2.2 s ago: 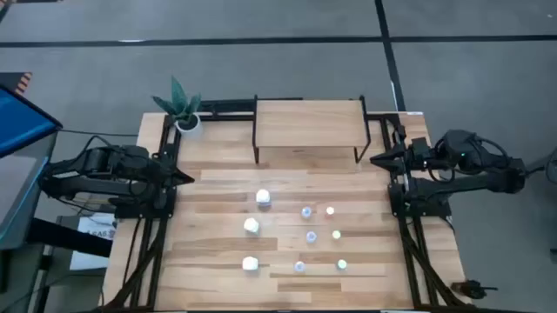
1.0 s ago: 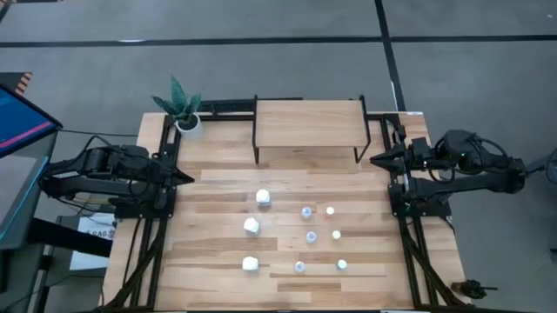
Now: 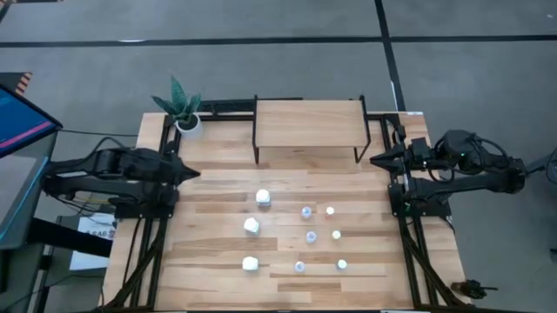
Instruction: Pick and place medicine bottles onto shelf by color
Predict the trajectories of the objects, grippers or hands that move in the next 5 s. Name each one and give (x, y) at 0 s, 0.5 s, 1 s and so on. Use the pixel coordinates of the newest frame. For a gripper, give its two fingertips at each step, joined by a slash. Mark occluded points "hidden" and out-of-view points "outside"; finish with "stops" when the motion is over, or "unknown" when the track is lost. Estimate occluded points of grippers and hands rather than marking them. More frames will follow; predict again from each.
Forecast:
robot's left gripper: (202, 174)/(202, 174) (206, 177)/(206, 177) (210, 179)/(210, 179) (228, 184)/(228, 187) (240, 175)/(240, 186) stops
robot's right gripper: (369, 163)/(368, 159) (370, 156)/(370, 152) (372, 148)/(373, 144) (357, 144)/(358, 135) (340, 152)/(342, 139) (350, 192)/(349, 182) (347, 212)/(346, 202) (334, 218)/(332, 208) (329, 215)/(329, 202) stops

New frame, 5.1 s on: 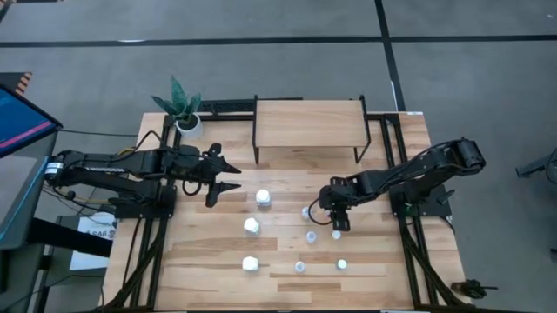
robot's right gripper: (329, 217)/(328, 205) (328, 214)/(328, 207) (333, 204)/(332, 197) (331, 159)/(331, 151) (334, 117)/(336, 110) (340, 113)/(342, 107) (339, 113)/(342, 107) (339, 113)/(343, 106) (338, 114)/(343, 105) (339, 107)/(344, 98) (332, 108)/(337, 98)

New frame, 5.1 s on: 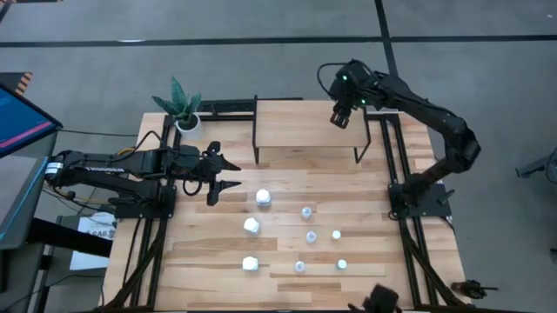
large white medicine bottle: (263, 198) (263, 198) (263, 198) (263, 198) (263, 198) (263, 198) (267, 185) (279, 151) (271, 106) (273, 106) (273, 110)
robot's left gripper: (241, 170)/(242, 182) (243, 169)/(243, 181) (247, 173)/(247, 185) (258, 179)/(256, 195) (263, 186)/(261, 202) (266, 189)/(263, 204) (266, 193)/(265, 200) (284, 153)/(283, 162) (269, 92)/(271, 101) (275, 101)/(276, 109) (276, 104)/(276, 114)
robot's right gripper: (332, 110)/(337, 100) (344, 160)/(349, 151) (347, 197)/(352, 188) (351, 210)/(357, 201) stops

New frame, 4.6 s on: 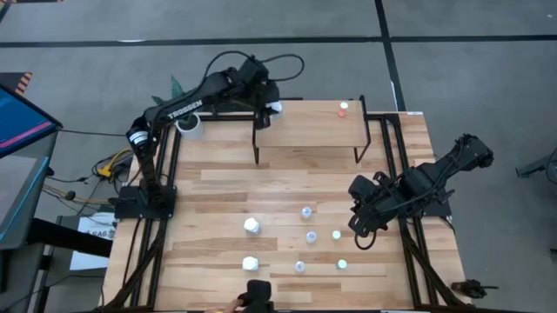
robot's left gripper: (276, 103)/(277, 111) (276, 104)/(276, 114) (273, 103)/(274, 114) (274, 105)/(274, 117) (278, 106)/(275, 119) (282, 125)/(278, 138) (261, 167)/(257, 180) (256, 183)/(253, 196) (240, 198)/(235, 212) (239, 198)/(235, 212) (238, 208)/(234, 221)
robot's right gripper: (352, 210)/(356, 202) (352, 209)/(356, 202) (352, 209)/(356, 202) (352, 209)/(356, 202) (352, 209)/(356, 202) (352, 209)/(356, 202) (352, 210)/(356, 203) (358, 213)/(361, 206) (356, 231)/(359, 223) (352, 234)/(355, 227) (352, 235)/(354, 227)

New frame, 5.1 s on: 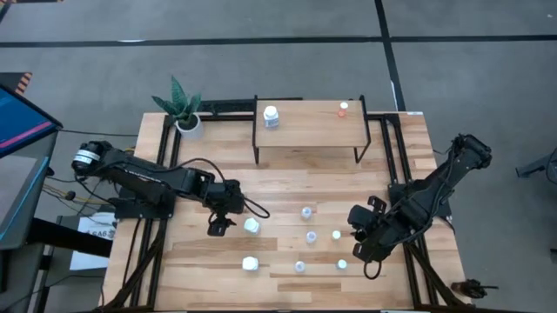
large white medicine bottle: (252, 226) (252, 226) (252, 226) (253, 225) (254, 225) (263, 204) (274, 157) (272, 129) (270, 123) stops
robot's left gripper: (240, 211)/(236, 224) (248, 214)/(244, 227) (251, 217)/(247, 230) (256, 223)/(251, 235) (261, 220)/(256, 232) (265, 213)/(262, 221) (282, 135)/(281, 145) (278, 126)/(277, 135) (272, 118)/(272, 126) stops

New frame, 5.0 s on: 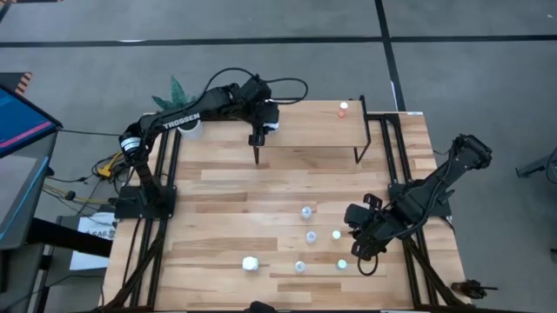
robot's left gripper: (274, 118)/(273, 128) (274, 117)/(273, 129) (276, 112)/(274, 126) (275, 133)/(273, 147) (255, 172)/(252, 187) (249, 179)/(245, 193) stops
robot's right gripper: (350, 234)/(352, 227) (350, 234)/(352, 227) (350, 234)/(352, 226) (350, 235)/(352, 227) (349, 236)/(351, 228) (338, 235)/(341, 229) (333, 240)/(339, 230) stops

